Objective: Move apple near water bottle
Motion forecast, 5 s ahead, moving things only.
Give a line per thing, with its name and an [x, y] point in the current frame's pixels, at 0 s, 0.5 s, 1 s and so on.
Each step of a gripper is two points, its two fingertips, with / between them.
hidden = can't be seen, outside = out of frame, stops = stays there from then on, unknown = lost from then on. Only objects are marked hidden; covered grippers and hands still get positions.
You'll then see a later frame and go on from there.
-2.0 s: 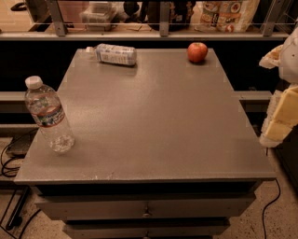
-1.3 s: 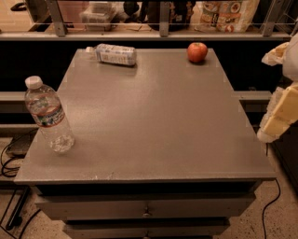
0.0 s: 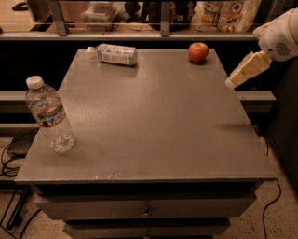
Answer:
red apple: [197, 52] [197, 52] [197, 52] [197, 52] [197, 52] [197, 52] [197, 52] [197, 52] [197, 52] [190, 53] [188, 49]
white gripper with yellow fingers: [229, 84]/[255, 33] [220, 76]/[245, 31] [214, 69]/[243, 30] [199, 68]/[230, 33] [192, 67]/[223, 37] [189, 65]/[217, 40] [186, 63]/[212, 43] [183, 62]/[206, 43] [179, 61]/[199, 44] [180, 57]/[188, 46] [178, 53]/[185, 42]

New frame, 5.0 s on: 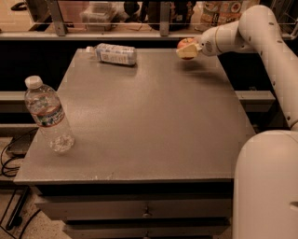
red apple: [188, 49] [182, 48] [180, 48] [170, 61] [161, 73] [151, 81] [142, 82] [129, 86] [117, 97] [114, 105] [113, 108]
white gripper with yellow fingers: [178, 53]/[185, 42] [173, 55]/[180, 41] [171, 55]/[179, 41] [162, 68]/[168, 54] [154, 81]/[157, 66] [145, 89]/[147, 75] [136, 90]/[137, 75] [125, 96]/[124, 78] [115, 108]/[111, 88] [112, 118]/[108, 95] [112, 124]/[108, 98]

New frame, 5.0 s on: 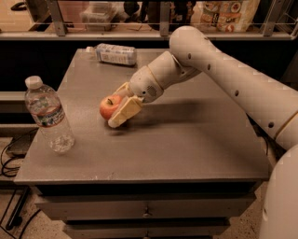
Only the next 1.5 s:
red apple: [113, 108] [111, 110] [109, 112] [106, 115]
white gripper with yellow fingers: [112, 124]/[108, 98] [112, 134]/[107, 96] [111, 139]/[105, 97] [110, 143]/[103, 101]

